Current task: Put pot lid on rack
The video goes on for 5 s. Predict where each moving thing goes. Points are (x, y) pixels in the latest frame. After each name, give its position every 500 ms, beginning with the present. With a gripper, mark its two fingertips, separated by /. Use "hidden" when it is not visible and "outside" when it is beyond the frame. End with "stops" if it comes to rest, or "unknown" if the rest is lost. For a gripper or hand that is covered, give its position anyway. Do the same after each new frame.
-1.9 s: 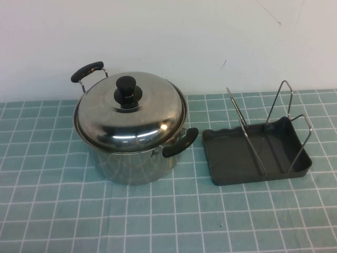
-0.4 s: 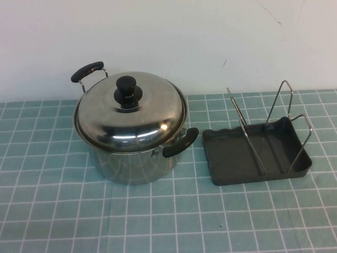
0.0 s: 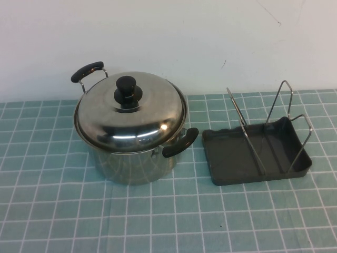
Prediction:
steel pot lid with black knob: (130, 111) (130, 111) (130, 111) (131, 110) (131, 110) (132, 110) (138, 104) (148, 85) (224, 64) (289, 84) (319, 100)
robot's left gripper: outside outside outside (68, 22)/(89, 31) (108, 45)/(135, 55) (113, 59)/(133, 64) (119, 44)/(132, 47) (117, 23)/(131, 26) outside outside (287, 2)/(310, 14)

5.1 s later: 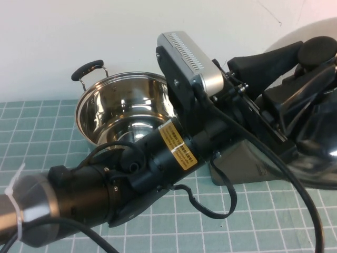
steel pot lid with black knob: (323, 103) (336, 120) (335, 117) (309, 87) (278, 84) (270, 111) (272, 116) stops
robot's left gripper: (288, 2)/(310, 14) (295, 3)/(319, 18) outside (108, 61)/(109, 61) (99, 82)/(100, 82) (99, 95)/(99, 95) (87, 106)/(88, 106) outside outside outside outside
robot's right gripper: outside outside outside (309, 24)/(309, 24) (263, 65)/(264, 65) (259, 84)/(261, 85) (279, 31)/(285, 37) outside outside outside outside

